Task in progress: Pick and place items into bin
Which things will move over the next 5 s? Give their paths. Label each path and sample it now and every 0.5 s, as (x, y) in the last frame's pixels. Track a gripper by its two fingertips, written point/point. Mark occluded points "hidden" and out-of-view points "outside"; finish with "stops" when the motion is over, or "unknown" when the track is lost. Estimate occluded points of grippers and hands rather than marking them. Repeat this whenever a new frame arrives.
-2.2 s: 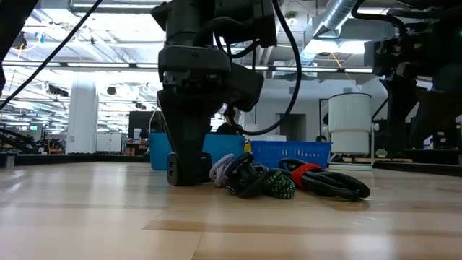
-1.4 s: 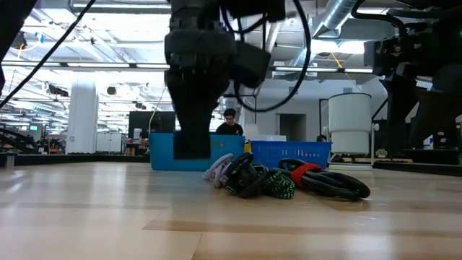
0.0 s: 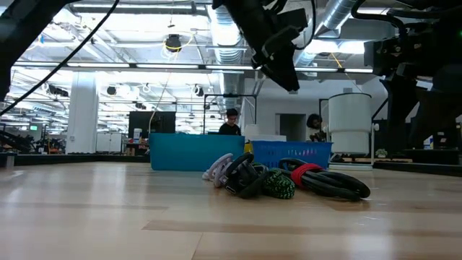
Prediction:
black cable with red strap: (319, 179) (319, 179) (319, 179) (319, 179) (321, 178) (324, 177) (322, 166) (257, 102) (216, 63) (211, 55) (212, 53)
lilac cable bundle: (221, 170) (221, 170) (221, 170) (221, 170) (221, 170) (220, 170) (216, 171) (210, 171) stops
robot's left gripper: (291, 89)/(297, 88) (274, 90)/(283, 90) (241, 3)/outside outside (158, 11)/outside (158, 19)/outside (149, 41)/(138, 23) (157, 38)/(149, 23) (167, 49)/(162, 36) (185, 64)/(184, 52) (193, 35)/(188, 16)
robot's right gripper: (412, 143)/(391, 129) (381, 133)/(367, 128) (403, 157)/(376, 154) (401, 145)/(375, 162) (308, 127)/(315, 143) (292, 156)/(305, 169) (290, 171)/(293, 173) (234, 99)/(237, 101) (198, 52)/(201, 54) (192, 42)/(195, 45) (195, 48)/(198, 51)

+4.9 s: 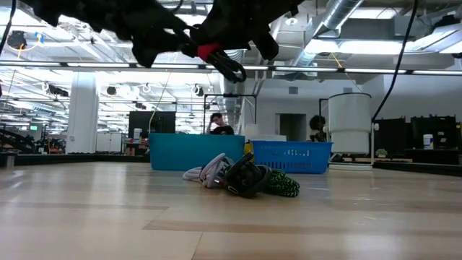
black cable with red strap: (212, 54) (212, 50) (212, 46) (212, 43) (211, 43) (211, 41) (211, 41) (210, 42) (210, 43) (206, 48) (206, 51)
robot's left gripper: (191, 43)/(188, 27) (193, 26)/(187, 6) (189, 45)/(186, 30) (186, 59)/(185, 48) (184, 54)/(179, 39) (184, 45)/(181, 39) (185, 36)/(185, 36) (188, 30)/(185, 19) (193, 28)/(187, 5) (195, 25)/(192, 7) (192, 21)/(192, 20)
robot's right gripper: (195, 47)/(198, 50) (195, 48)/(198, 51) (191, 39)/(195, 42) (189, 32)/(193, 36) stops

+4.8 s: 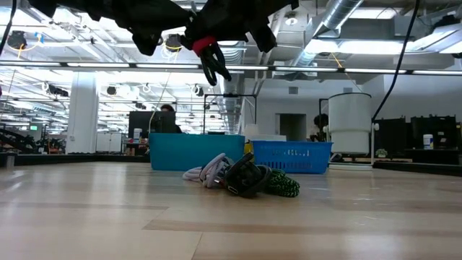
black cable with red strap: (206, 49) (205, 53) (203, 67) (200, 82) (198, 92) hidden hidden hidden hidden hidden hidden
robot's left gripper: (192, 19)/(192, 18) (192, 23)/(192, 22) (195, 30)/(195, 30) (198, 46)/(198, 46) (195, 67)/(196, 66) (193, 72)/(195, 70) (186, 82)/(185, 78) (160, 68)/(153, 64) (181, 110)/(168, 107) (195, 125)/(172, 126) (203, 127)/(184, 128)
robot's right gripper: (190, 34)/(193, 37) (190, 33)/(193, 37) (187, 33)/(196, 42) (185, 36)/(202, 52) (187, 41)/(204, 56) (190, 47)/(208, 62) (240, 105)/(253, 109) (322, 142)/(330, 139) (353, 133)/(354, 117) (378, 124)/(368, 106) (380, 124)/(371, 105)

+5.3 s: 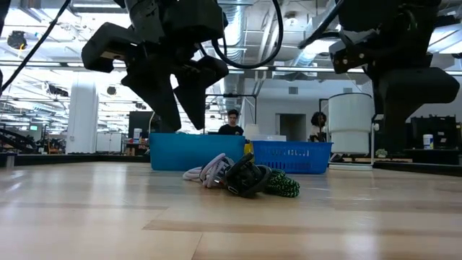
lilac cable bundle: (210, 171) (210, 171) (210, 171) (206, 162) (201, 126) (202, 95) (192, 100) hidden hidden hidden hidden
robot's left gripper: (201, 129)/(181, 130) (202, 134)/(181, 136) (198, 179)/(176, 182) (189, 181)/(182, 182) (181, 135)/(181, 135) (196, 86)/(196, 86) (194, 98)/(193, 100) (207, 91)/(199, 92) (205, 128)/(192, 132) (210, 153)/(194, 158) (221, 147)/(203, 154)
robot's right gripper: (388, 130)/(379, 113) (378, 135)/(372, 119) (376, 135)/(370, 120) (372, 137)/(366, 121) (370, 137)/(364, 122) (367, 138)/(361, 123) (365, 138)/(359, 124) (364, 138)/(359, 125) (366, 138)/(360, 124) (371, 137)/(364, 123) (370, 137)/(364, 123)

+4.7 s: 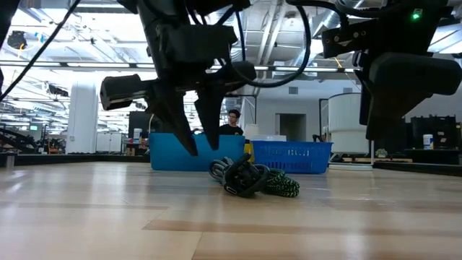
dark grey cable bundle: (240, 175) (240, 175) (240, 175) (250, 176) (229, 157) (221, 94) (214, 84) (227, 83) (207, 102) (209, 123) (211, 136)
robot's left gripper: (214, 150)/(197, 156) (224, 148)/(207, 154) (221, 155)/(203, 161) (224, 179)/(207, 184) (202, 166)/(200, 167) (205, 86)/(205, 87) (196, 91)/(195, 91) (210, 94)/(210, 94) (191, 108)/(191, 108) (192, 114)/(192, 116) (215, 102)/(208, 105)
robot's right gripper: (371, 137)/(364, 123) (370, 137)/(363, 123) (370, 137)/(364, 124) (371, 138)/(364, 124) (371, 137)/(364, 124) (366, 138)/(361, 124) (368, 138)/(363, 124) (372, 136)/(357, 123) (371, 57)/(355, 57) (386, 74)/(371, 78) (384, 80)/(370, 85)

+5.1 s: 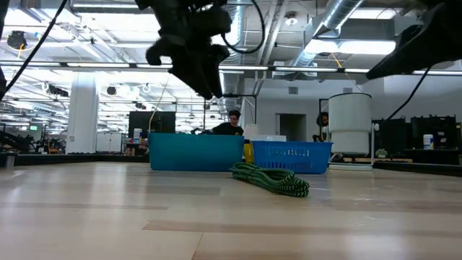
green and black rope bundle: (271, 180) (271, 180) (271, 180) (271, 181) (270, 181) (258, 179) (230, 109) (206, 72) (208, 99) (221, 139) (221, 139)
robot's left gripper: (220, 98)/(211, 100) (229, 117)/(218, 119) (243, 138)/(224, 143) (246, 165)/(226, 172) (233, 176)/(224, 179) (213, 175)/(213, 175) (198, 103)/(198, 103) (184, 69)/(184, 69) (191, 98)/(192, 98) (198, 90)/(201, 92) outside
robot's right gripper: (379, 73)/(368, 78) (371, 55)/(364, 61) (374, 57)/(366, 62) (374, 58)/(366, 62) (374, 58)/(366, 62) (374, 58)/(366, 62) (374, 58)/(366, 62) (374, 56)/(365, 61) (373, 56)/(365, 61) (374, 57)/(365, 61) (363, 14)/(360, 16)

